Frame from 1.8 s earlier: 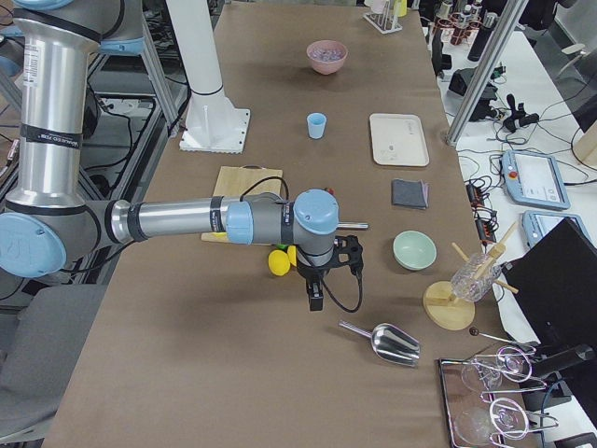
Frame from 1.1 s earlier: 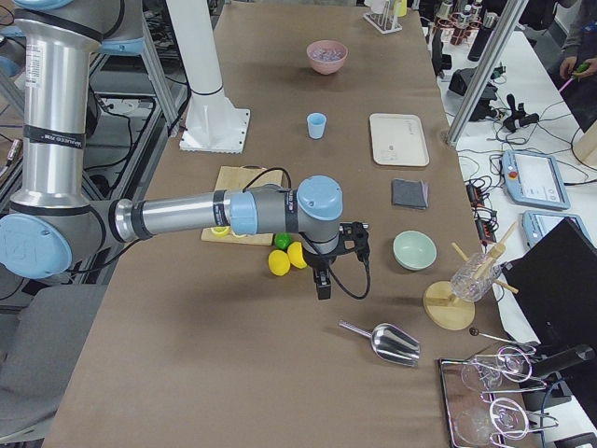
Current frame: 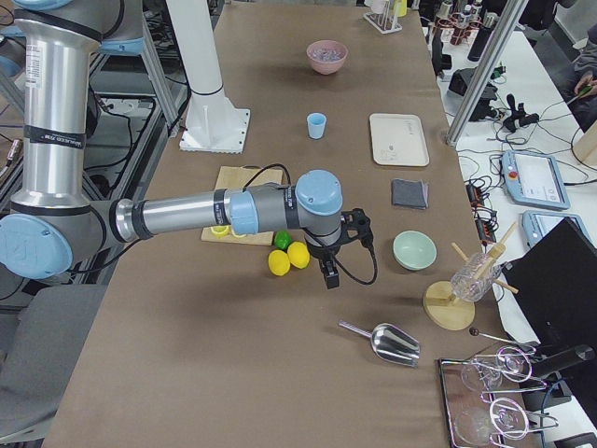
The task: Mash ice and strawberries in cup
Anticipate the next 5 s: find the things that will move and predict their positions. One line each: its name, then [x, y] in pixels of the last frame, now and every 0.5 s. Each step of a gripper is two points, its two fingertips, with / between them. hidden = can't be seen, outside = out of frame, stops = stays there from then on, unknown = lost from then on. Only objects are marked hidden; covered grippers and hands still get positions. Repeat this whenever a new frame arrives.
robot's left gripper: outside/[340, 0] [346, 1]/[341, 7] [342, 23]/[336, 30] [336, 40]/[326, 46] [329, 48]/[317, 54] [324, 51]/[312, 57] [320, 55]/[308, 61] [317, 60]/[306, 65] [317, 61]/[306, 66] [314, 65]/[311, 66] [317, 63]/[314, 65]

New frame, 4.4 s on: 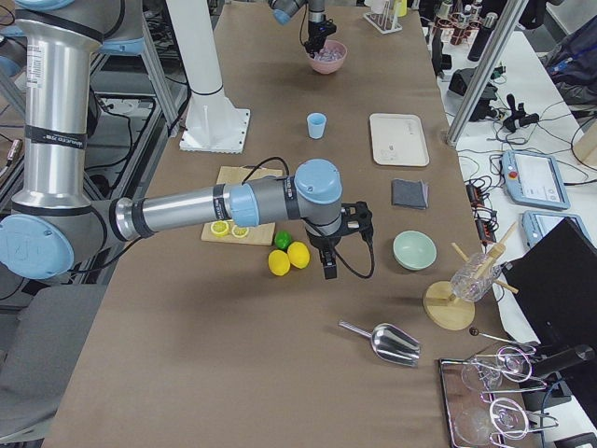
clear ice cube: [315, 55] [319, 54] [323, 51] [334, 47] [336, 57] [335, 71] [330, 89] [322, 104] [318, 109] stops
robot's left gripper: [315, 64]/[310, 67] [315, 64]/[312, 66] [322, 58]/[319, 59] [333, 52]/[331, 53] [342, 57]/[340, 58] [340, 73]/[338, 74] [332, 96]/[331, 98] [323, 109]/[322, 110] [320, 113]/[320, 114] stops

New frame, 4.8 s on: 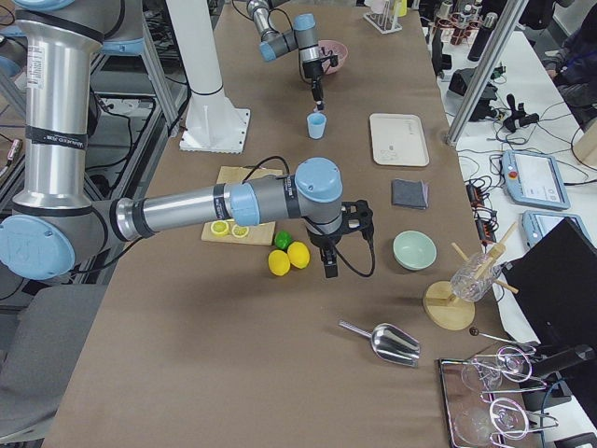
robot's left gripper: [320, 114]/[320, 115] [320, 111]/[319, 114] [320, 110]/[317, 113] [319, 97]/[315, 102] [326, 75]/[320, 81] [329, 54]/[322, 61] [334, 50]/[327, 58] [339, 52]/[333, 60] [341, 56]/[335, 63] stops

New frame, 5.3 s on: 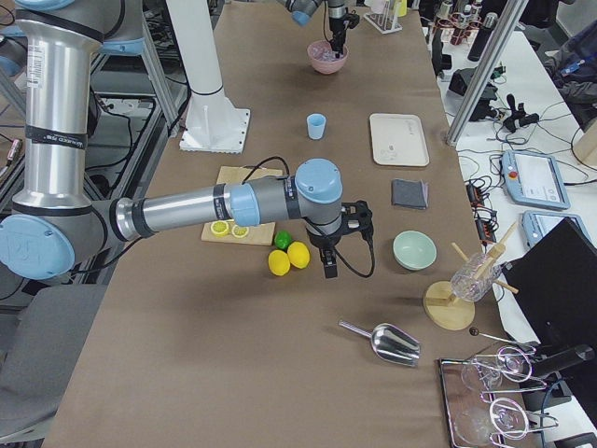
clear ice cube: [339, 56] [339, 53] [339, 51] [339, 63] [337, 77] [326, 97] [321, 108] [317, 117] hidden hidden hidden
robot's left gripper: [339, 60]/[335, 64] [338, 60]/[336, 62] [338, 55]/[336, 57] [340, 60]/[338, 61] [334, 82]/[333, 84] [324, 102]/[323, 103] [317, 113]/[317, 115] [315, 113]/[315, 116] [318, 98]/[316, 104] [334, 61]/[330, 70] [347, 16]/[341, 27]
robot's right gripper: [325, 242]/[331, 273] [325, 242]/[331, 273] [325, 241]/[331, 272] [325, 241]/[331, 272] [326, 240]/[332, 271] [326, 240]/[332, 271] [326, 240]/[332, 271] [326, 239]/[332, 270] [329, 235]/[335, 266] [338, 211]/[341, 240] [342, 176]/[342, 199]

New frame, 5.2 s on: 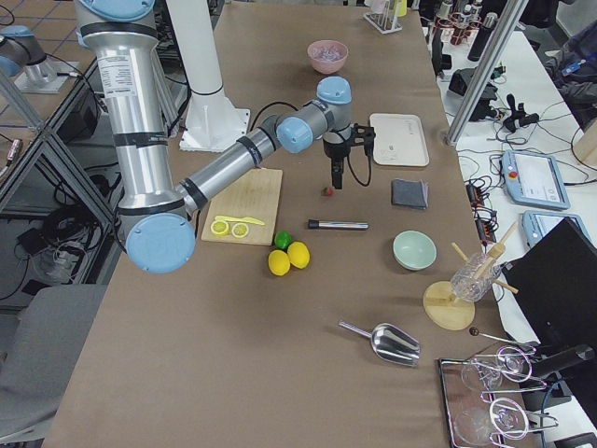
red strawberry: [328, 191] [328, 191] [328, 191] [328, 191] [328, 191] [329, 190] [331, 173] [326, 147] [321, 127] [317, 118] [314, 114]
robot's left gripper: [349, 0]/[343, 12] outside outside outside stops
robot's right gripper: [340, 166]/[339, 188] [325, 152]/[323, 170] [326, 165]/[326, 183] [327, 179]/[328, 196] [328, 183]/[329, 199] [328, 190]/[329, 196] [334, 170]/[334, 176] [328, 139]/[329, 145] [319, 121]/[320, 127] [314, 111]/[314, 117] [315, 107]/[316, 117]

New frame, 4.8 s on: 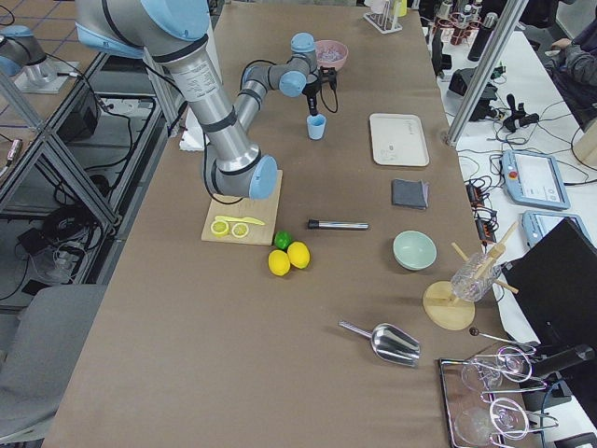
robot's right gripper: [314, 110]/[315, 116] [315, 104]/[317, 120] [331, 113]/[331, 130] [348, 144]/[351, 162] [351, 180]/[356, 198] [351, 208]/[355, 228] [347, 216]/[347, 235] [344, 213]/[345, 232] [344, 216]/[346, 233] [348, 219]/[349, 235] [350, 221]/[350, 235]

